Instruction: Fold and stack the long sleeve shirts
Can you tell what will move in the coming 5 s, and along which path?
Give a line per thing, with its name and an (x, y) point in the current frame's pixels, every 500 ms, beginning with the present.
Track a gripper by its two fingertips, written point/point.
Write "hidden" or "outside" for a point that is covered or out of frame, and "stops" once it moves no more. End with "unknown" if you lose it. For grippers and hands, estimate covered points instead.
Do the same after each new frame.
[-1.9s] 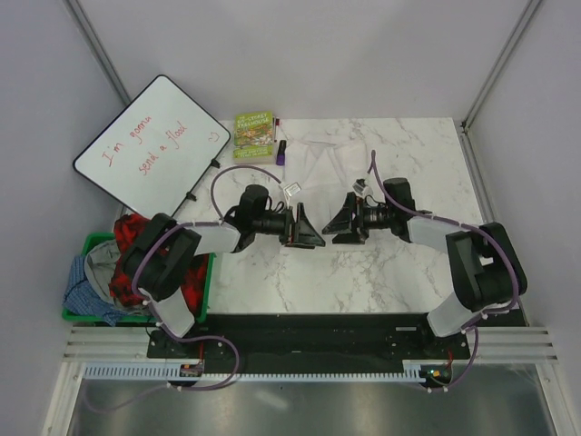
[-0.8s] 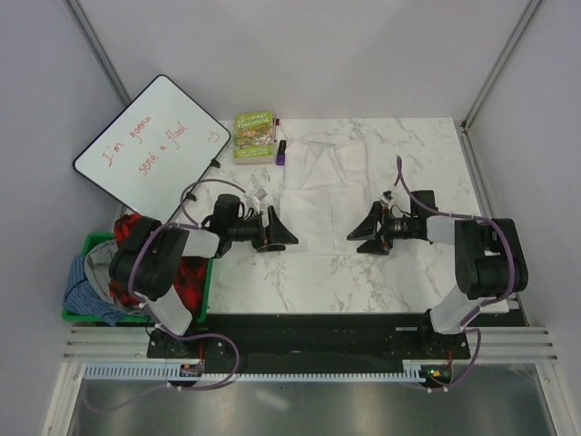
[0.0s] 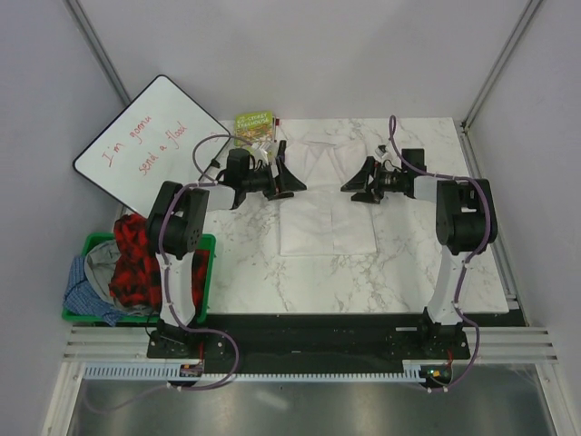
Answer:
white long sleeve shirt: (327, 197) (330, 199) (330, 199) (332, 201) (333, 203) (332, 231) (332, 258) (331, 254) (326, 245) (326, 238) (324, 236)
robot's left gripper: (295, 194)/(306, 188) (291, 201)/(303, 195) (288, 223)/(299, 252) (303, 256)/(300, 281) (319, 253)/(318, 257) (316, 279)/(316, 279) (318, 308)/(318, 308) (316, 229)/(316, 229) (319, 208)/(319, 208) (318, 196)/(318, 196) (317, 197)/(318, 200)
robot's right gripper: (343, 190)/(352, 198) (350, 193)/(359, 201) (339, 186)/(347, 183) (324, 211)/(328, 210) (328, 211)/(330, 211) (332, 225)/(338, 223) (340, 190)/(347, 186) (336, 207)/(339, 205) (337, 211)/(337, 211) (336, 213)/(336, 213) (337, 206)/(340, 204)

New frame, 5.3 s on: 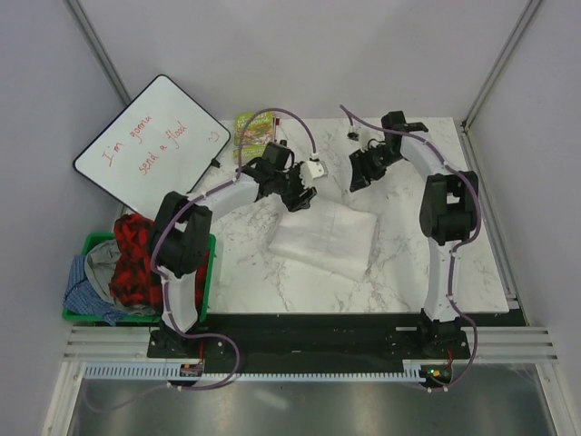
robot's left gripper: (303, 191)/(309, 206) (281, 192)/(292, 205) (276, 195)/(288, 203) (276, 195)/(289, 202) (276, 197)/(288, 203) (272, 221)/(283, 223) (279, 220)/(285, 222) (297, 218)/(303, 223) (289, 219)/(298, 224) (286, 219)/(295, 223) (279, 216)/(288, 220)
robot's right gripper: (351, 191)/(359, 185) (361, 213)/(373, 206) (363, 219)/(370, 215) (372, 215)/(372, 215) (377, 225)/(377, 225) (365, 207)/(373, 204) (390, 219)/(393, 220) (380, 239)/(381, 240) (375, 236)/(379, 238) (372, 238)/(375, 241) (373, 239)/(373, 239)

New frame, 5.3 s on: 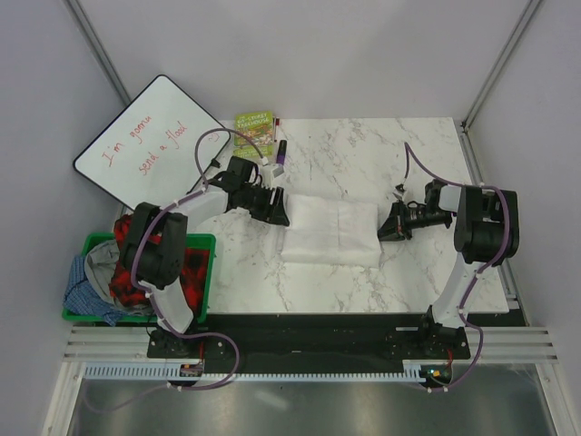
robot's left gripper: (278, 220)/(289, 224) (284, 227)/(290, 228) (287, 226)/(287, 226) (280, 223)/(286, 224) (279, 231)/(285, 231) (284, 236)/(290, 236) (288, 234)/(288, 234) (288, 234)/(288, 234) (285, 231)/(289, 231) (302, 232)/(308, 235) (300, 253)/(306, 252)
robot's right gripper: (373, 239)/(373, 239) (374, 237)/(374, 237) (375, 238)/(375, 238) (375, 238)/(375, 238) (375, 238)/(375, 238) (376, 239)/(376, 239) (378, 238)/(378, 238) (384, 240)/(384, 240) (386, 238)/(386, 238) (354, 242)/(359, 243) (352, 264)/(357, 269)

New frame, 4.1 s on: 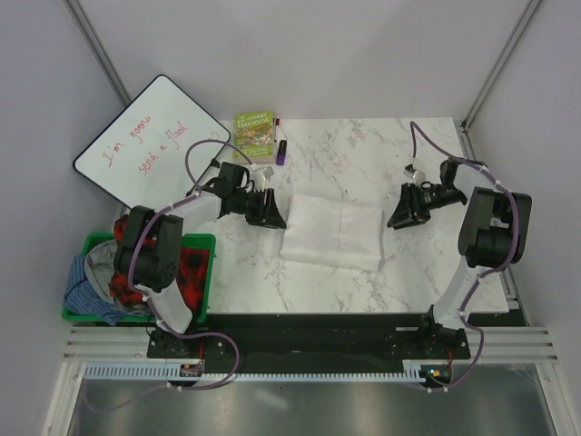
white long sleeve shirt: (332, 232) (333, 232) (334, 232) (334, 233) (333, 230) (334, 229) (336, 216) (339, 192) (342, 187) (339, 197) (335, 211)
robot's left gripper: (279, 226)/(286, 226) (307, 247)/(313, 249) (298, 257)/(304, 255) (311, 205)/(317, 207) (297, 208)/(305, 205) (304, 220)/(310, 221) (301, 259)/(308, 257) (281, 237)/(287, 240) (255, 223)/(264, 224) (253, 237)/(264, 236) (272, 257)/(286, 246)
robot's right gripper: (388, 224)/(393, 226) (350, 256)/(355, 259) (354, 262)/(360, 266) (352, 204)/(359, 205) (348, 202)/(353, 207) (348, 202)/(355, 203) (349, 253)/(355, 259) (362, 176)/(374, 171) (306, 201)/(314, 194) (328, 261)/(331, 253) (322, 259)/(326, 254)

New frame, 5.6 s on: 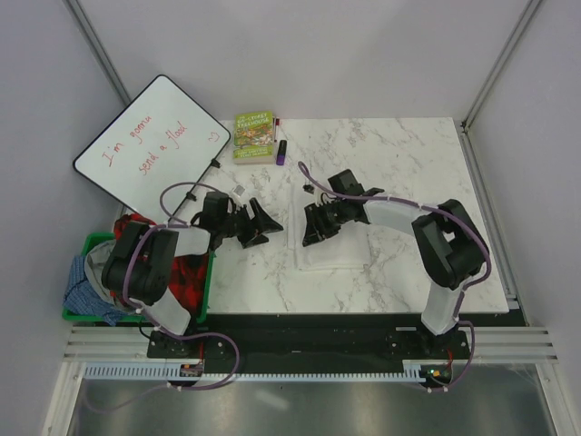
white long sleeve shirt: (330, 226) (330, 226) (330, 225) (324, 223) (317, 219) (312, 216) (318, 228) (320, 229) (325, 217) (336, 220) (335, 224)
robot's left gripper: (268, 238)/(282, 228) (291, 232)/(302, 225) (299, 227)/(307, 221) (304, 220)/(304, 220) (286, 154)/(286, 154) (321, 236)/(321, 236) (349, 251)/(356, 274) (268, 188)/(282, 197) (281, 230)/(288, 236) (334, 280)/(339, 293) (285, 192)/(297, 202)
robot's right gripper: (305, 243)/(311, 240) (360, 210)/(368, 208) (359, 222)/(366, 220) (359, 223)/(366, 220) (385, 212)/(393, 210) (390, 225)/(397, 225) (394, 233)/(403, 239) (365, 230)/(374, 237) (358, 193)/(362, 194) (359, 166)/(370, 165) (368, 208)/(378, 205)

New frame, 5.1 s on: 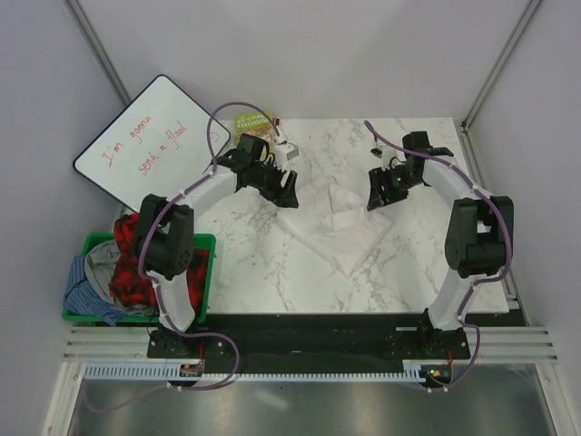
white long sleeve shirt: (335, 224) (335, 224) (339, 224) (378, 200) (386, 196) (386, 196) (384, 194) (390, 182) (402, 163) (407, 150) (409, 146)
robot's left gripper: (285, 196)/(297, 205) (282, 197)/(295, 206) (280, 198)/(294, 205) (277, 216)/(290, 222) (270, 200)/(288, 210) (258, 197)/(278, 206) (254, 196)/(274, 205) (250, 196)/(270, 204) (246, 195)/(267, 202) stops
robot's right gripper: (368, 209)/(378, 206) (367, 224)/(375, 222) (381, 221)/(381, 221) (406, 184)/(406, 184) (405, 167)/(432, 161) (376, 230)/(403, 229) (356, 233)/(383, 235) (362, 206)/(388, 211) (373, 180)/(398, 186) (389, 163)/(413, 171) (383, 156)/(407, 164)

